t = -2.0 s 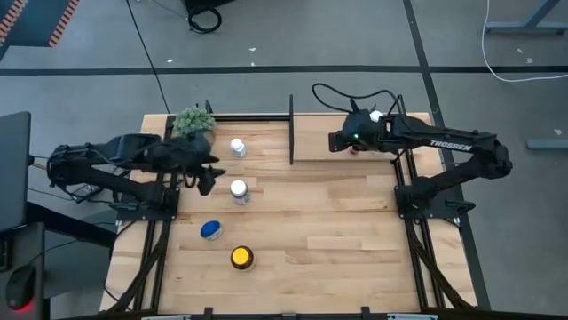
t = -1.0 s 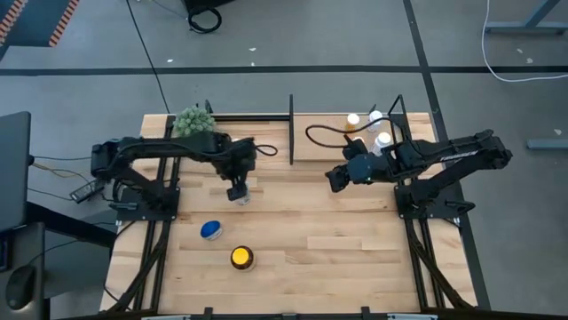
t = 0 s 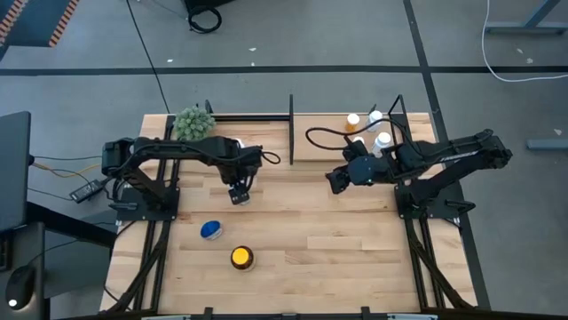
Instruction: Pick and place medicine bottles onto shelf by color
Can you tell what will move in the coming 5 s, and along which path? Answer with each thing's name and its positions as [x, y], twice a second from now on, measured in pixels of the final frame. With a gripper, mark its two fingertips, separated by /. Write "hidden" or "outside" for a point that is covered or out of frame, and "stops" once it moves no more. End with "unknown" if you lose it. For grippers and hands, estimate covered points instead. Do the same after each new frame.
white bottle with green label: [240, 192] [264, 186] [278, 183] [286, 183] [294, 182] [294, 184] [292, 186] [293, 186] [302, 155] [313, 139] [316, 126]
robot's left gripper: [237, 183]/[241, 195] [255, 182]/[259, 193] [282, 172]/[284, 185] [290, 168]/[291, 181] [288, 171]/[288, 185] [288, 173]/[288, 188] [283, 174]/[283, 189] [284, 172]/[284, 189] [265, 138]/[268, 154] [242, 112]/[249, 129] [232, 112]/[238, 129]
robot's right gripper: [326, 176]/[337, 171] [329, 190]/[340, 184] [324, 199]/[330, 186] [309, 181]/[317, 161] [291, 196]/[297, 173] [285, 198]/[291, 176] [285, 197]/[290, 177] [285, 196]/[290, 179] [290, 169]/[302, 156] [305, 142]/[321, 137] [309, 130]/[324, 126]

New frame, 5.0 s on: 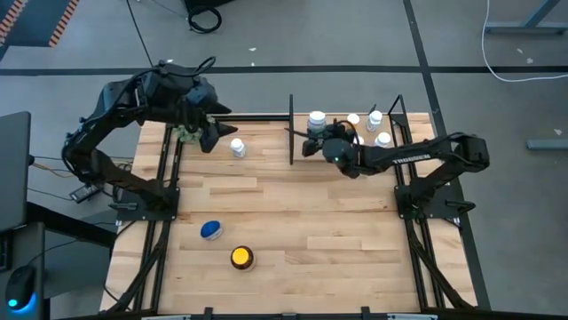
white bottle with green label: [316, 126] [308, 120] [310, 116] [308, 116] [307, 118] [304, 122] [304, 125] stops
pink bottle with white cap: [356, 146] [356, 146] hidden [343, 207] [346, 207] [350, 207] [354, 207] [353, 207] [351, 207] stops
robot's left gripper: [232, 112]/[238, 129] [228, 116]/[235, 132] [228, 115]/[235, 131] [230, 110]/[238, 126] [230, 110]/[238, 126] [230, 110]/[238, 125] [230, 110]/[238, 125] [230, 110]/[238, 125] [239, 111]/[247, 126] [260, 123]/[267, 139] [262, 131]/[268, 148]
robot's right gripper: [309, 130]/[324, 126] [302, 122]/[317, 120] [303, 118]/[318, 115] [303, 117]/[317, 114] [301, 120]/[316, 117] [297, 125]/[313, 120] [295, 128]/[311, 123] [304, 128]/[320, 122] [309, 141]/[323, 136] [335, 196]/[352, 194] [340, 202]/[359, 199]

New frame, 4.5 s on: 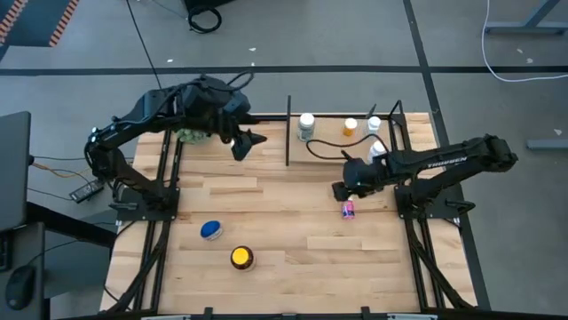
pink bottle with white cap: [348, 207] [348, 207] [348, 207] [348, 207] hidden hidden hidden [344, 152] [347, 151] [351, 150] [355, 149]
robot's left gripper: [260, 123]/[267, 139] [262, 131]/[268, 148] [256, 145]/[261, 163] [256, 147]/[261, 165] [255, 148]/[260, 165] [253, 150]/[257, 165] stops
robot's right gripper: [335, 196]/[352, 194] [340, 202]/[359, 199] [341, 200]/[357, 198] [339, 201]/[354, 199] [342, 203]/[352, 201] [338, 192]/[347, 190] [338, 161]/[347, 158] [340, 148]/[350, 146] [341, 151]/[351, 149] [349, 148]/[359, 147] [351, 144]/[361, 144]

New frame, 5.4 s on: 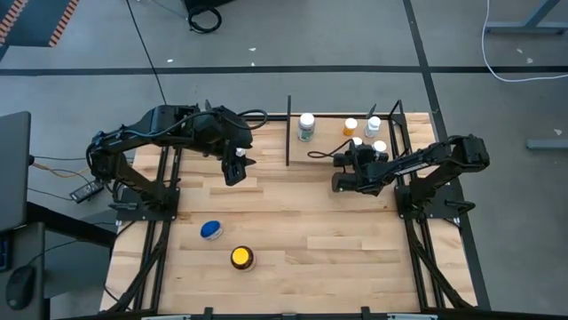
robot's left gripper: [252, 148]/[255, 162] [252, 148]/[255, 162] [251, 149]/[254, 162] [250, 149]/[253, 162] [274, 141]/[279, 152] [271, 134]/[277, 144] [269, 127]/[275, 138] [265, 121]/[271, 132] stops
robot's right gripper: [352, 143]/[362, 143] [350, 143]/[361, 144] [348, 144]/[362, 145] [335, 159]/[348, 159] [324, 179]/[337, 176] [347, 136]/[361, 133] [354, 132]/[370, 129] [354, 145]/[371, 141] stops

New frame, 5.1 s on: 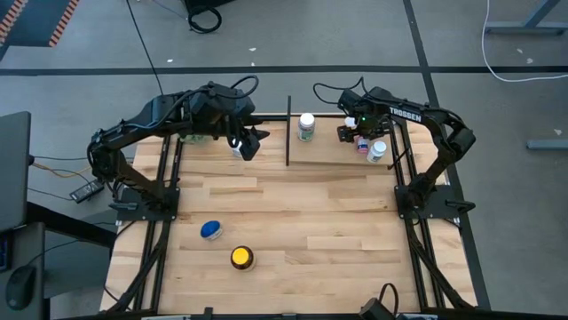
white bottle with pale blue label: [376, 152] [376, 152] [377, 154] [380, 162] [380, 195] [379, 203] [377, 203] [375, 203] [378, 204] stops
robot's right gripper: [352, 143]/[369, 141] [347, 147]/[364, 145] [348, 146]/[365, 143] [351, 153]/[368, 149] [350, 145]/[367, 143] [354, 150]/[369, 149] [351, 155]/[359, 152] [341, 171]/[350, 167] [359, 198]/[367, 193] [360, 187]/[368, 183] [360, 179]/[368, 176]

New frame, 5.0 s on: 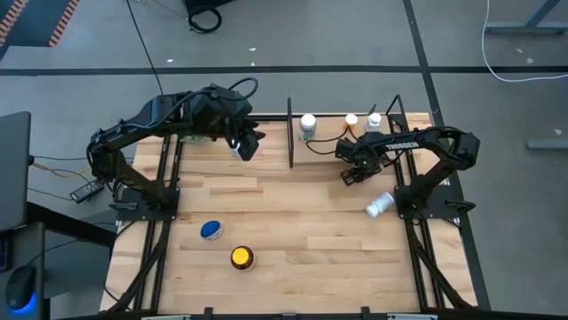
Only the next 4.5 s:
robot's left gripper: [258, 125]/[265, 135] [258, 123]/[265, 132] [257, 122]/[264, 131] [257, 122]/[264, 132] [257, 122]/[264, 132] [253, 111]/[261, 120] [302, 119]/[301, 131] [320, 143]/[318, 158] [325, 143]/[324, 160] [325, 144]/[324, 158]
robot's right gripper: [360, 179]/[368, 176] [332, 182]/[340, 179] [330, 176]/[338, 174] [331, 190]/[339, 187] [338, 178]/[347, 175] [336, 155]/[345, 150] [333, 161]/[338, 152] [323, 169]/[328, 159] stops

